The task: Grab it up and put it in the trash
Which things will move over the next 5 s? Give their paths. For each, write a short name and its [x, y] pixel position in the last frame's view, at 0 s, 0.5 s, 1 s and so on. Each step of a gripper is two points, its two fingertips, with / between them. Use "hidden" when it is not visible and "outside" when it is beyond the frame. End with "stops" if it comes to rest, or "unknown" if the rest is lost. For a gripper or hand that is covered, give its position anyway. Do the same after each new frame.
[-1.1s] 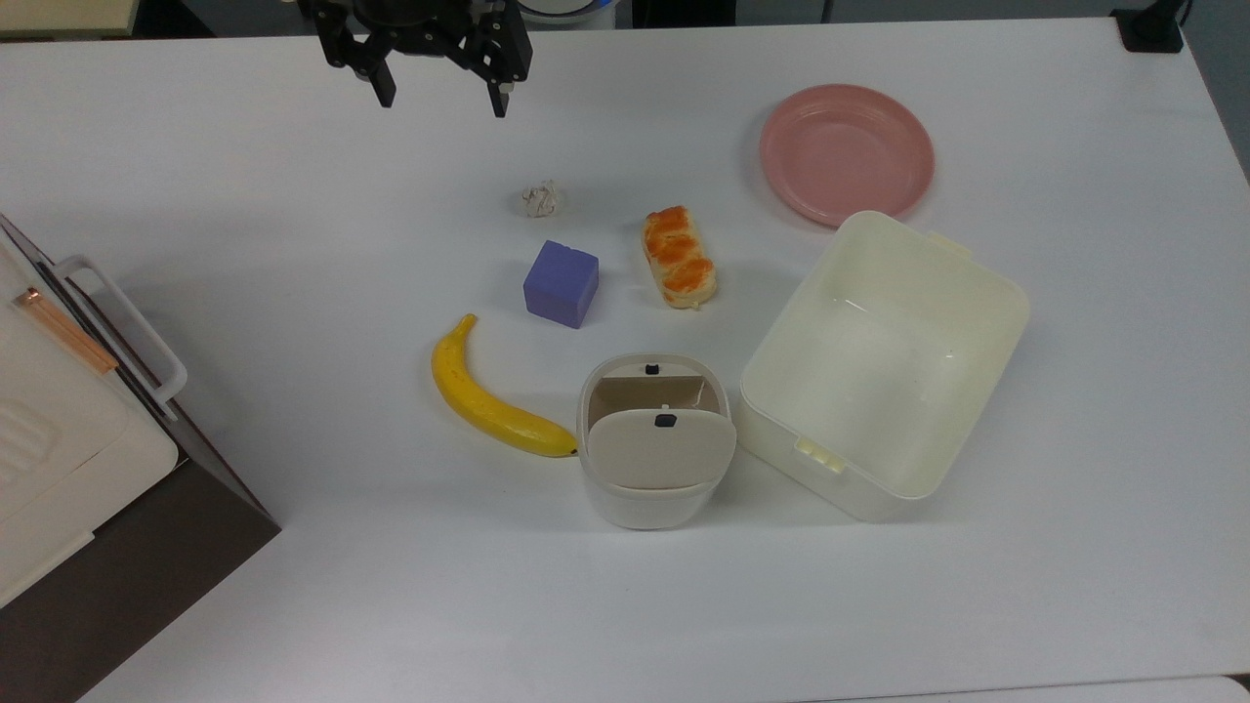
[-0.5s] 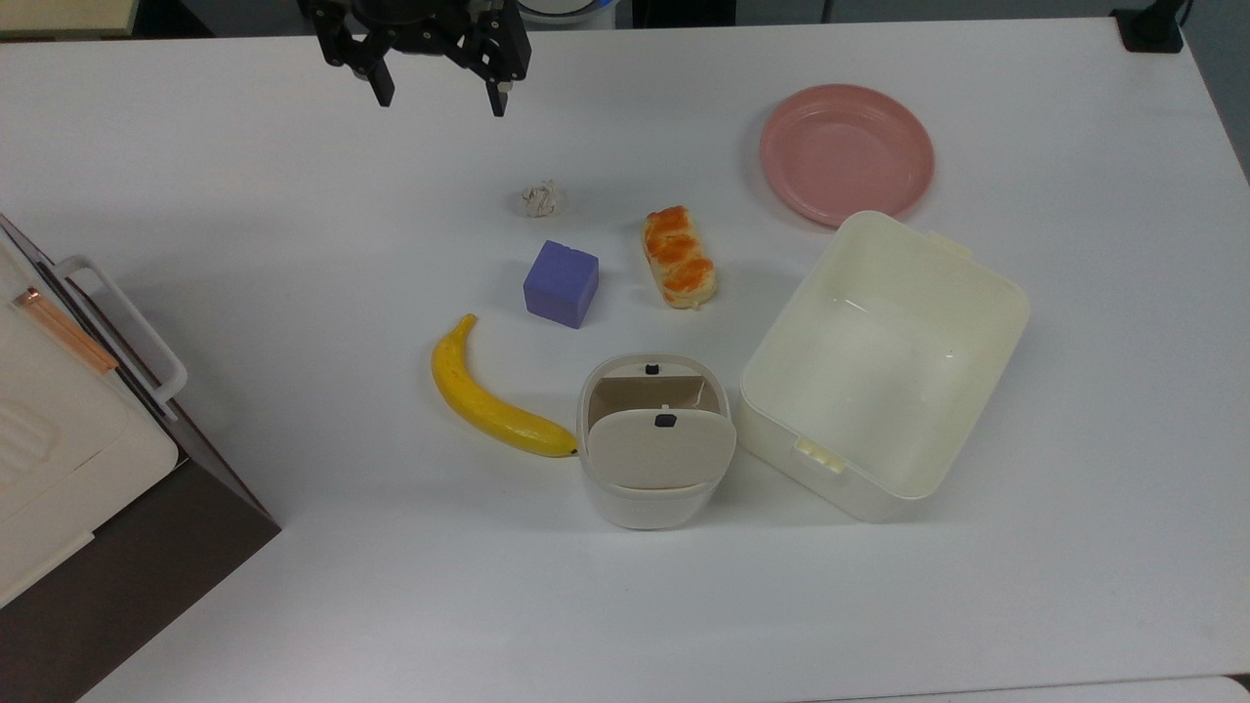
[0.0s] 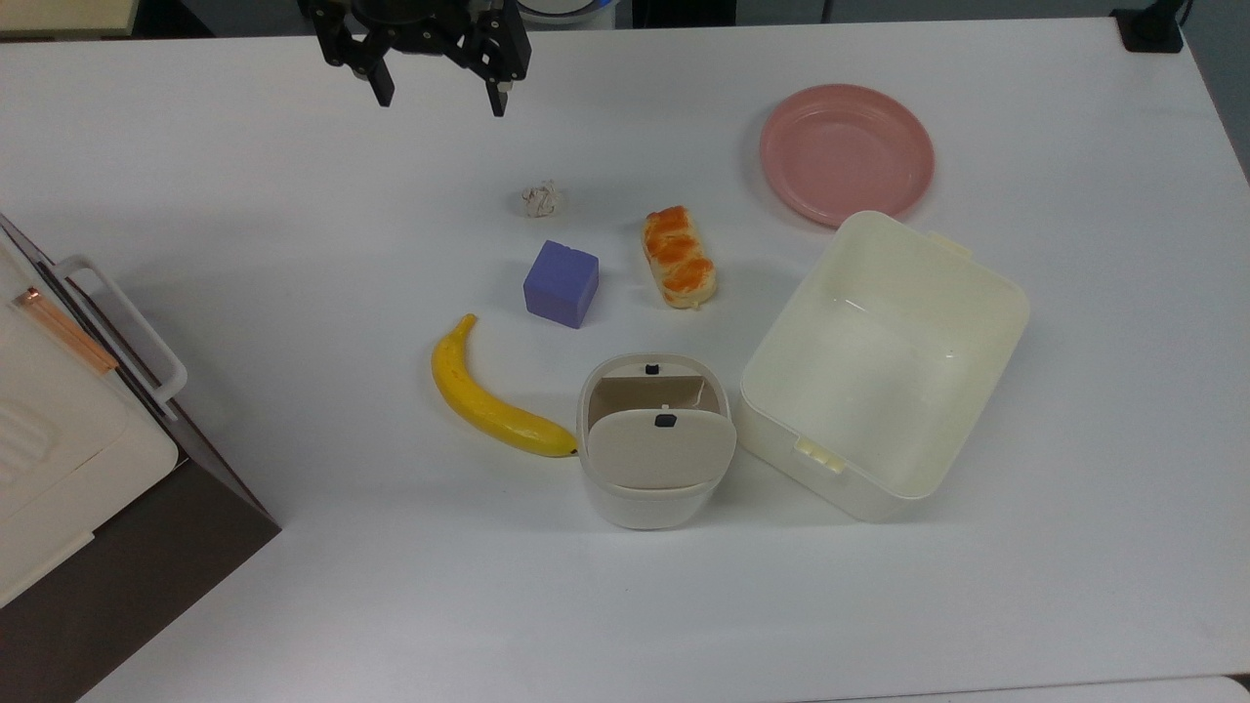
crumpled white paper ball: [541, 199] [541, 199] [541, 199] [541, 199] [541, 199] [541, 199] [542, 200] [542, 205] [541, 228] [563, 296] [592, 350]
gripper: [395, 104]/[496, 113] [398, 106]/[500, 115] [412, 126]/[513, 133] [457, 154]/[553, 155] [486, 162]/[573, 156] [500, 181]/[580, 174] [503, 192]/[572, 184] [530, 193]/[553, 189] [530, 222]/[543, 220] [543, 290]/[561, 288] [572, 353]/[632, 356]

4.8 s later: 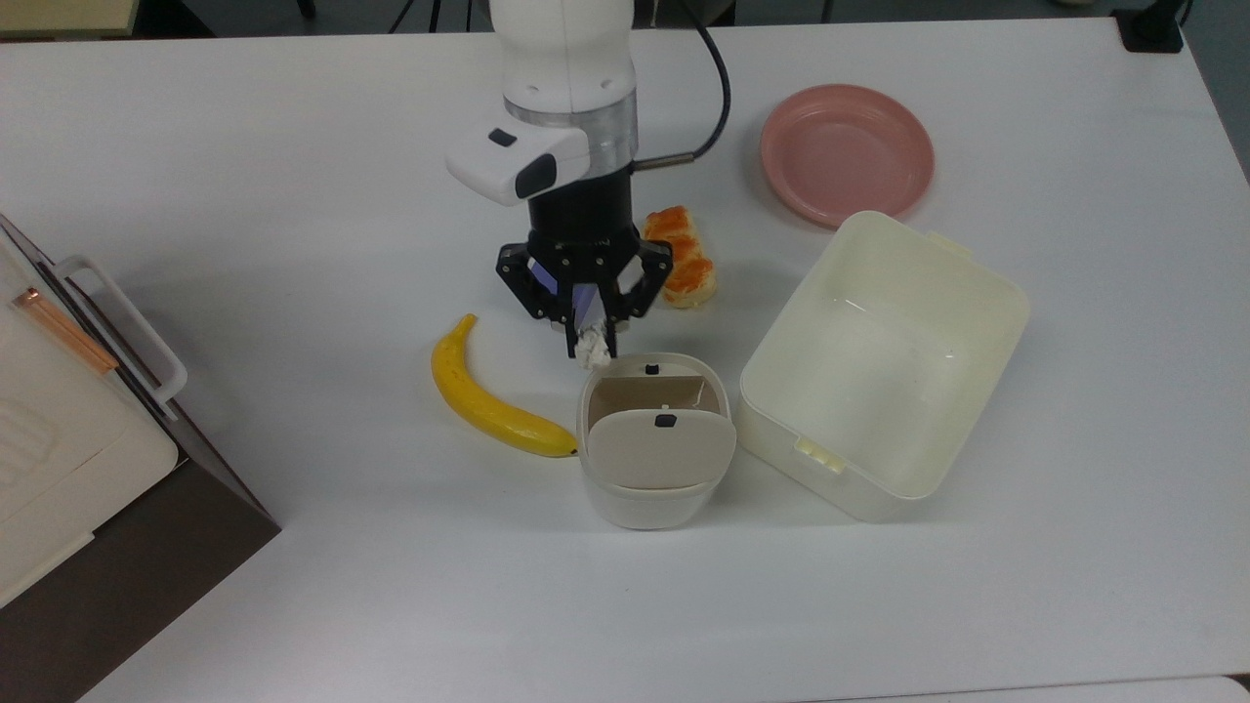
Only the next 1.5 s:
gripper: [578, 349]/[612, 349] [550, 341]/[652, 349] [482, 218]/[582, 225] [454, 151]/[556, 159]

